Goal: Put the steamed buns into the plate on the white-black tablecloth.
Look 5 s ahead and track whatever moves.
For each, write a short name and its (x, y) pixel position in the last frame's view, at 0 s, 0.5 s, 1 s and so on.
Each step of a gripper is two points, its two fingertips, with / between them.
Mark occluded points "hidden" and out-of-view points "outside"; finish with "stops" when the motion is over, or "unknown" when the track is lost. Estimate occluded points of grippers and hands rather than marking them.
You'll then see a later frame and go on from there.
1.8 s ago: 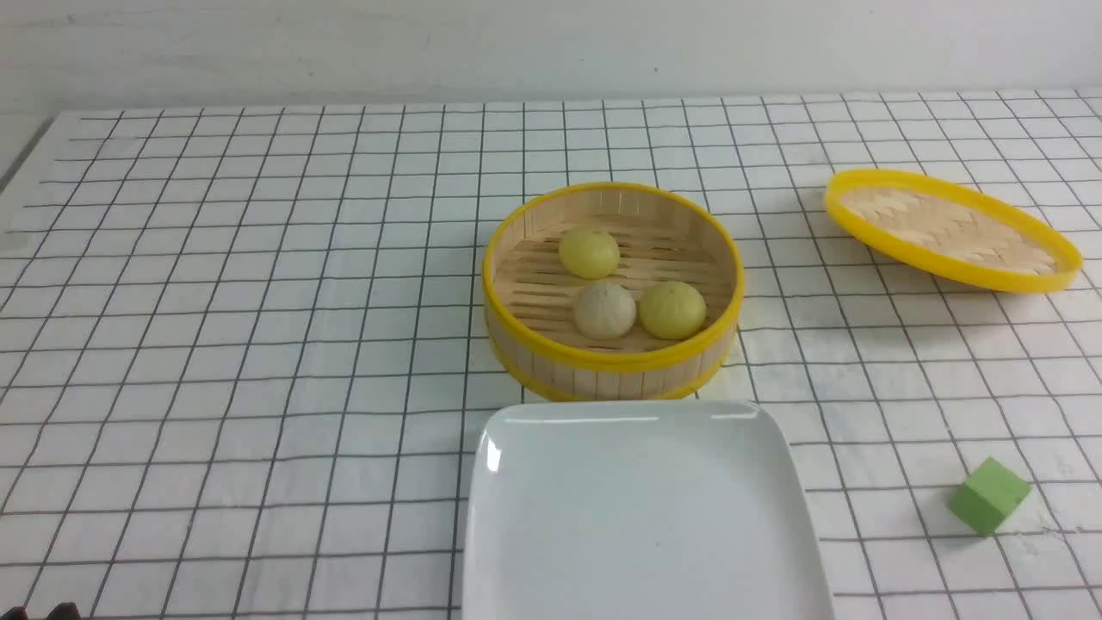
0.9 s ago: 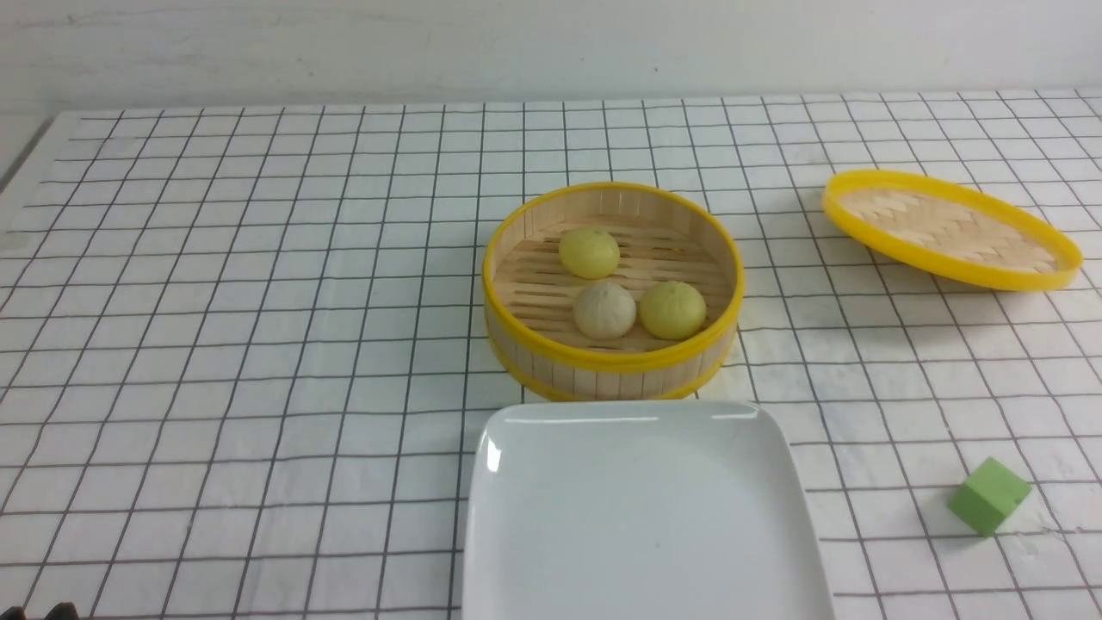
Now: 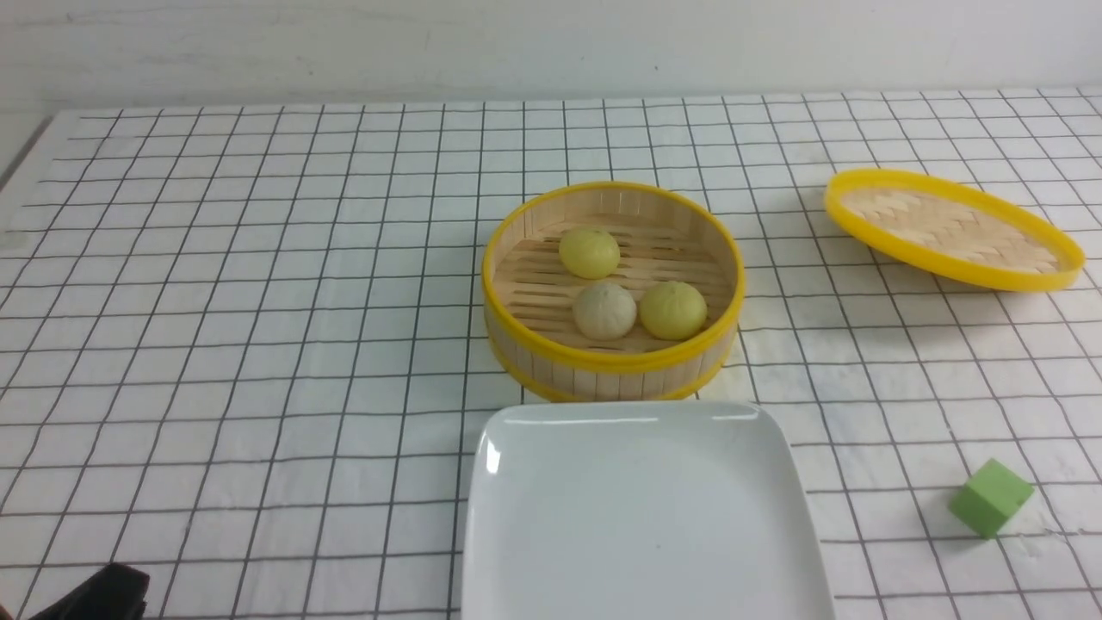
yellow steamed bun: (672, 310) (672, 310) (674, 308) (676, 306) (720, 260) (743, 468) (756, 527) stops
white steamed bun: (604, 310) (604, 310) (604, 310) (604, 310) (604, 310) (604, 310) (604, 310) (604, 310) (604, 310) (567, 253) (559, 389)
robot's left gripper: (117, 603)/(120, 581) (136, 601)/(136, 601) (211, 571)/(220, 567) (198, 576)/(238, 558) (198, 571)/(238, 553) (198, 559)/(238, 541) (242, 469)/(247, 467) (540, 324)/(565, 322) (573, 303)/(626, 299) (563, 239)/(567, 239) (566, 479)/(599, 486)
robot's right gripper: outside outside (750, 311)/(760, 309) (675, 289)/(713, 276) (716, 202)/(719, 202) (720, 510)/(745, 503) (1014, 465)/(1036, 460) outside outside stops

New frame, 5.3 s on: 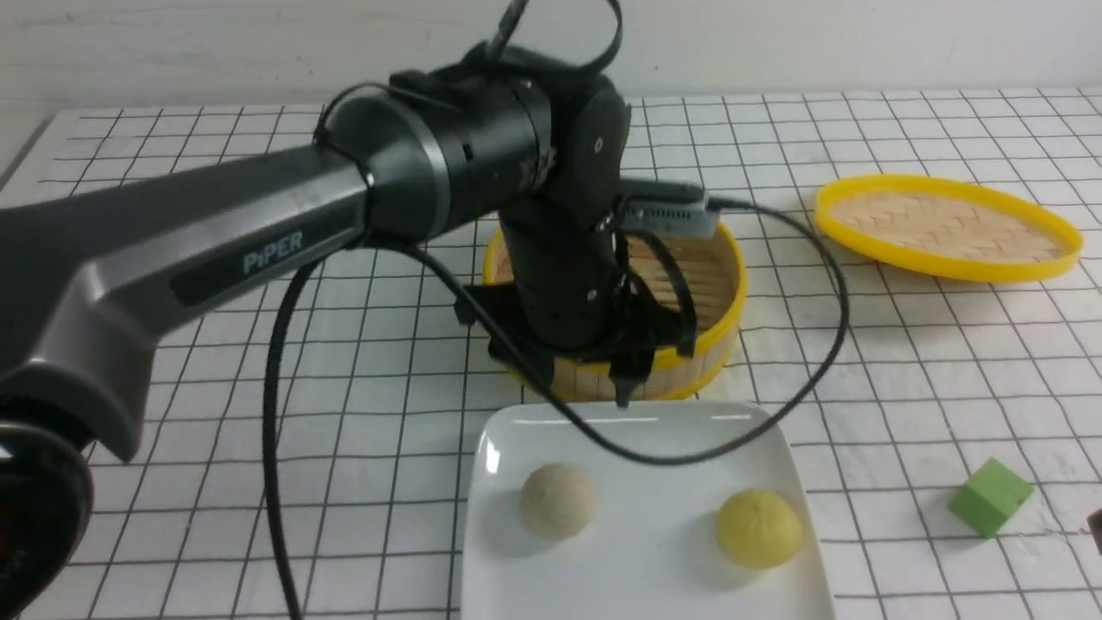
yellow steamed bun: hidden (589, 253) (588, 337) (587, 442) (586, 547) (585, 574) stops
robot's left gripper: (551, 382)/(622, 394) (589, 236)/(598, 236) (580, 254)/(609, 255) (590, 74)/(593, 74) (579, 545)/(599, 551) (572, 524)/(643, 539) (582, 514)/(650, 528) (605, 464)/(605, 464) (470, 377)/(471, 377) (330, 494)/(330, 494) (378, 491)/(379, 491)
robot's right gripper: (1099, 533)/outside (1091, 532)/(1099, 530) (1089, 530)/(1098, 528) (1075, 533)/(1087, 531) (1095, 548)/outside outside outside outside outside outside outside

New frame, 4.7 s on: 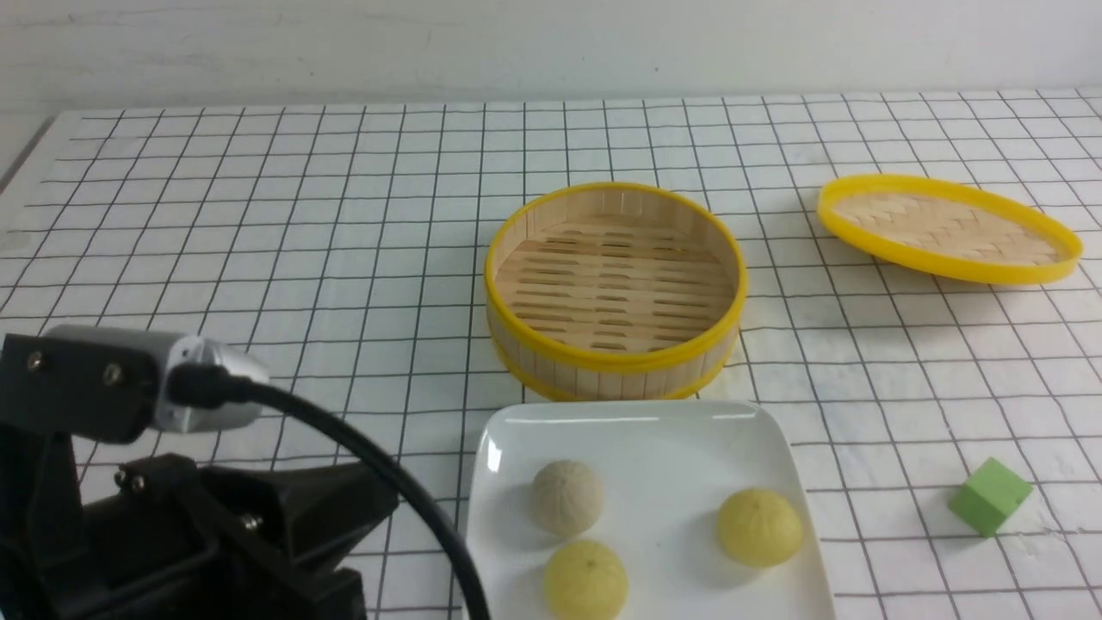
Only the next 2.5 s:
robot's left gripper: (383, 482)/(383, 482) (374, 494)/(376, 494) (141, 553)/(145, 554) outside stops

